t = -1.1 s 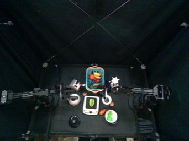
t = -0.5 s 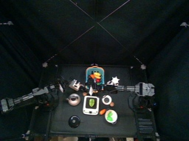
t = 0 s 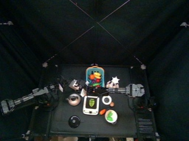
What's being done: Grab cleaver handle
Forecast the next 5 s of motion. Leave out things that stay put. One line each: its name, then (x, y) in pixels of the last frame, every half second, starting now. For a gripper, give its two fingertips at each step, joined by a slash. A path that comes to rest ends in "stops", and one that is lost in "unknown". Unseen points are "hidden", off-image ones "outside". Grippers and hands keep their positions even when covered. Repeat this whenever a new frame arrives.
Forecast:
robot's right gripper: (75, 91)/(77, 86) (74, 90)/(77, 84) (74, 89)/(77, 84) (73, 89)/(76, 83) (73, 87)/(76, 82) (74, 86)/(76, 83) (74, 87)/(75, 85) (74, 88)/(75, 86) (73, 87)/(75, 85) (74, 87)/(75, 85) (76, 89)/(77, 86)

